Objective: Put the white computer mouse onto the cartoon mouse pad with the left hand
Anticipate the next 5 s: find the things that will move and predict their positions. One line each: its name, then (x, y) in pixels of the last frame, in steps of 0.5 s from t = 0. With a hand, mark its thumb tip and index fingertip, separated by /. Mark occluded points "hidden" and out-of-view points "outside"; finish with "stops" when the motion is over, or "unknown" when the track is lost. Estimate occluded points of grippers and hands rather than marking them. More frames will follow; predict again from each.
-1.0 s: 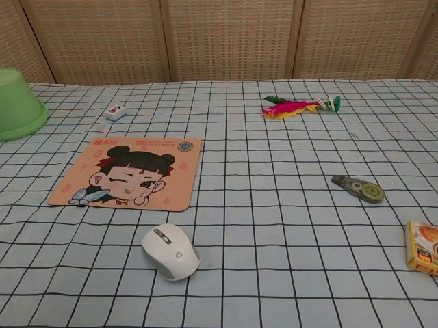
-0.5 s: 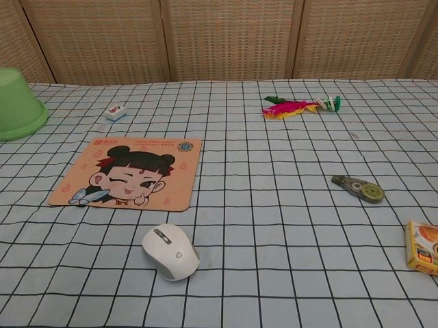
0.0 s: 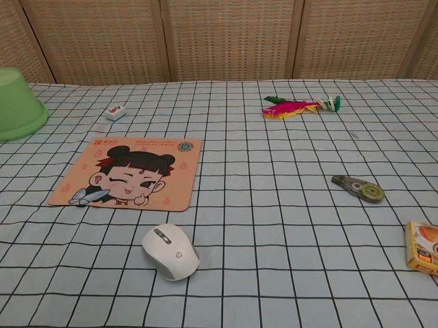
white computer mouse: (171, 251) (171, 251) (171, 251) (171, 251) (171, 251) (170, 247) (154, 210) (123, 156) (131, 162) (119, 170) (114, 169)
left robot hand: outside (32, 208)/(88, 133) (84, 226)/(145, 165) (126, 252)/(187, 201) (143, 265)/(198, 221) (149, 267)/(190, 237) (139, 225)/(174, 201) (107, 166)/(141, 151) (115, 169)/(148, 158) (103, 173)/(138, 167) (97, 171)/(135, 164)

